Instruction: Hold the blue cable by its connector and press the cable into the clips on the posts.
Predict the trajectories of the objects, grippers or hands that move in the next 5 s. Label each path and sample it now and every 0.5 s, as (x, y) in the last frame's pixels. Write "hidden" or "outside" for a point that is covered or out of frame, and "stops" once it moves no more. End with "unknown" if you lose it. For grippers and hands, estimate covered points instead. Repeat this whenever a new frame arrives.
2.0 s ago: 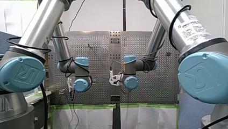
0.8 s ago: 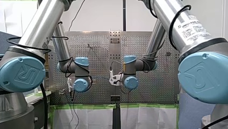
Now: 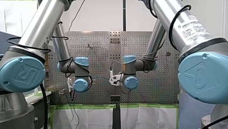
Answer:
blue cable: (78, 104) (78, 104) (78, 104) (78, 104) (78, 104) (78, 104) (78, 104) (78, 105) (77, 106) (75, 108) (75, 108)
robot's left gripper: (90, 79) (90, 79) (90, 79) (90, 79) (90, 79) (90, 79) (90, 79) (90, 79) (90, 79) (85, 88) (85, 87)
robot's right gripper: (121, 76) (121, 76) (121, 76) (121, 76) (121, 76) (121, 76) (121, 76) (122, 82) (122, 87) stops

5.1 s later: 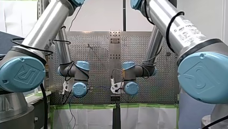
blue cable: (76, 108) (77, 104) (78, 98) (78, 93) (76, 90) (76, 90) (77, 88) (76, 87) (76, 85) (76, 84) (74, 83)
robot's left gripper: (85, 86) (85, 80) (89, 66) (86, 58) (83, 53) (84, 54) (85, 53) (84, 53) (83, 48) (81, 45) (80, 47)
robot's right gripper: (123, 86) (122, 74) (119, 60) (115, 60) (111, 56) (110, 55) (108, 50) (108, 49) (109, 47) (109, 45) (111, 48)

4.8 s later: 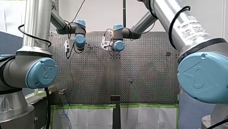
blue cable: (74, 84) (74, 82) (75, 82) (76, 81) (76, 81) (77, 82) (79, 83) (79, 84) (77, 84) (79, 84) (81, 85)
robot's left gripper: (81, 47) (81, 45) (82, 47) (81, 48) (81, 47) (80, 48) (84, 47) (83, 47) (83, 43) (87, 44) (87, 43)
robot's right gripper: (110, 48) (112, 48) (115, 48) (119, 48) (118, 48) stops

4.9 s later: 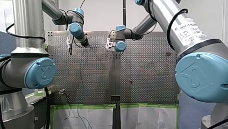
robot's left gripper: (87, 43) (86, 43) (87, 43) (92, 43) (93, 46) (95, 47) (96, 43) (96, 44) (96, 44) (96, 44) (99, 48)

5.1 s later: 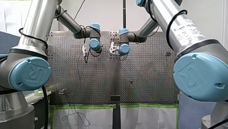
blue cable: (82, 84) (82, 82) (83, 78) (84, 77) (86, 75) (87, 74) (89, 74) (90, 75) (90, 75) stops
robot's left gripper: (100, 50) (103, 51) (108, 60) (114, 65) (116, 70) (120, 74) (121, 76) (121, 84) (122, 86) (123, 85) (126, 84)
robot's right gripper: (120, 53) (125, 61) (129, 68) (134, 72) (136, 75) (138, 79) (138, 83) (139, 83) (141, 86) (143, 84) (143, 83)

